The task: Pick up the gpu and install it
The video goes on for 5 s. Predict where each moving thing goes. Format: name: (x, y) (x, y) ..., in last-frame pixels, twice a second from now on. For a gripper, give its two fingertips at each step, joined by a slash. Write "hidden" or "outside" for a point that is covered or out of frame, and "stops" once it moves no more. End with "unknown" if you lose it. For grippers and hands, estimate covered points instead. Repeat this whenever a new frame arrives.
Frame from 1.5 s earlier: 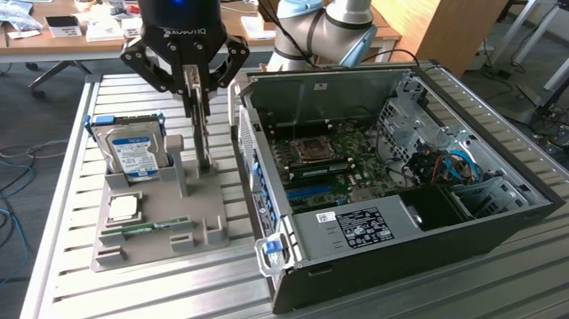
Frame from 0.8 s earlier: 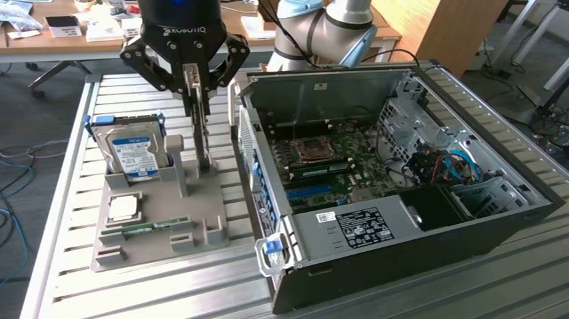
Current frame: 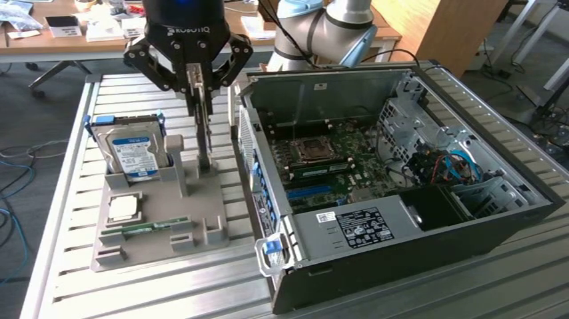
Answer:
graphics card: (201, 113) (205, 113) (209, 112) (213, 111) (217, 111) (221, 110) (225, 110) (229, 110) (232, 109) (236, 109) (240, 108)
gripper: (207, 113)/(194, 114) (212, 112)/(198, 113) (216, 112)/(203, 113) (220, 111)/(207, 112) (223, 111)/(210, 112) (226, 111)/(213, 112) (230, 110)/(217, 111) (233, 110)/(220, 111) (236, 109)/(224, 110) (240, 109)/(227, 110) (244, 109)/(231, 110)

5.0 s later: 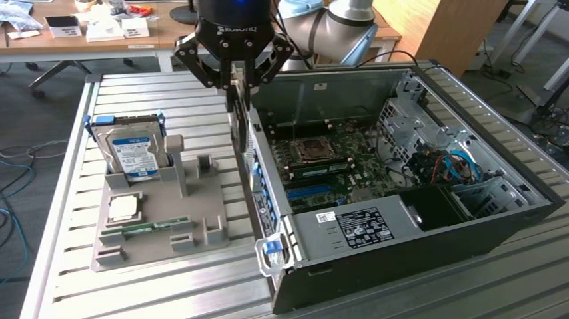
graphics card: (240, 108) (241, 108) (242, 108) (243, 108) (246, 107) (254, 107) (262, 106) (270, 105) (277, 105) (284, 104) (290, 103)
gripper: (244, 109)/(231, 110) (245, 109)/(233, 109) (245, 109)/(233, 109) (246, 109)/(233, 109) (249, 108)/(237, 109) (257, 107)/(244, 108) (265, 106)/(253, 107) (273, 105)/(261, 106) (280, 104)/(268, 105) (286, 103)/(274, 104) (292, 102)/(280, 103)

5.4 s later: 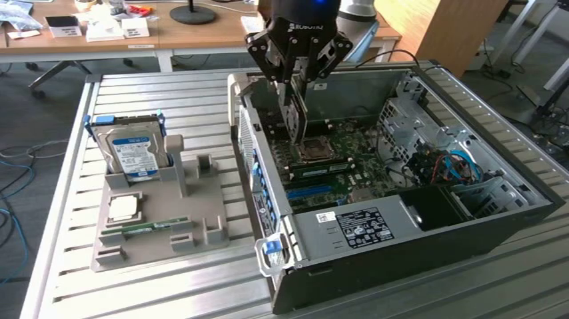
graphics card: (295, 103) (302, 102) (308, 101) (315, 100) (323, 99) (331, 98) (334, 98) (340, 97) (346, 97) (360, 95) (365, 95)
gripper: (297, 101)/(286, 102) (303, 101)/(292, 101) (311, 99)/(299, 100) (318, 98)/(307, 99) (326, 97)/(315, 98) (334, 96)/(323, 97) (338, 96)/(327, 97) (338, 96)/(327, 97) (348, 95)/(338, 96) (363, 93)/(353, 94) (369, 93)/(359, 94)

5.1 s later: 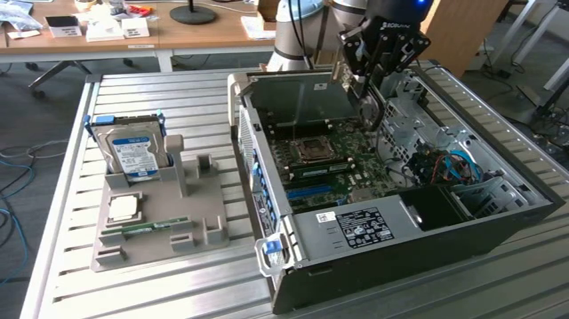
graphics card: (366, 95) (372, 94) (377, 94) (383, 93) (388, 92) (390, 92) (391, 92) (392, 91) (394, 91) (397, 91) (400, 90)
gripper: (370, 93)/(360, 93) (377, 92)/(367, 93) (383, 92)/(373, 92) (389, 91)/(379, 92) (394, 90)/(384, 91) (395, 90)/(385, 91) (395, 90)/(386, 91) (397, 90)/(388, 91) (399, 90)/(390, 91) (402, 90)/(393, 90) (406, 89)/(397, 89)

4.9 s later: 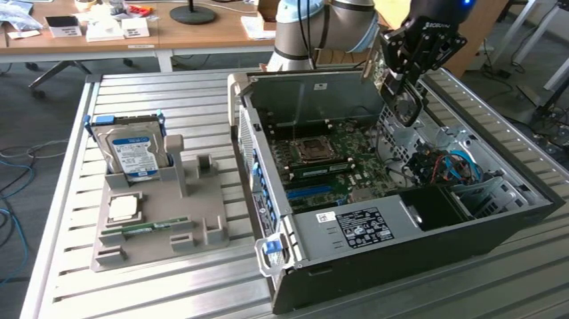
graphics card: (399, 90) (403, 90) (408, 89) stops
gripper: (405, 89)/(396, 90) (410, 88)/(401, 89) (414, 88)/(406, 89) (419, 88)/(410, 88) stops

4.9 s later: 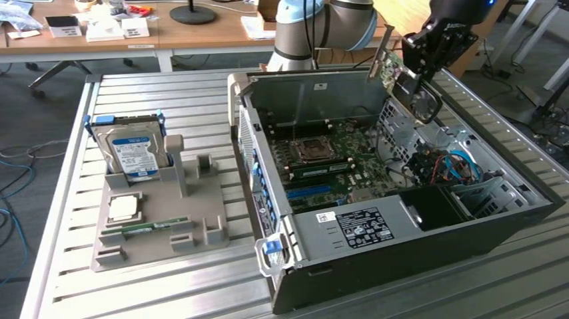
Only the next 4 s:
graphics card: (412, 89) (410, 89) (408, 89) (405, 89) (404, 89) (402, 89) stops

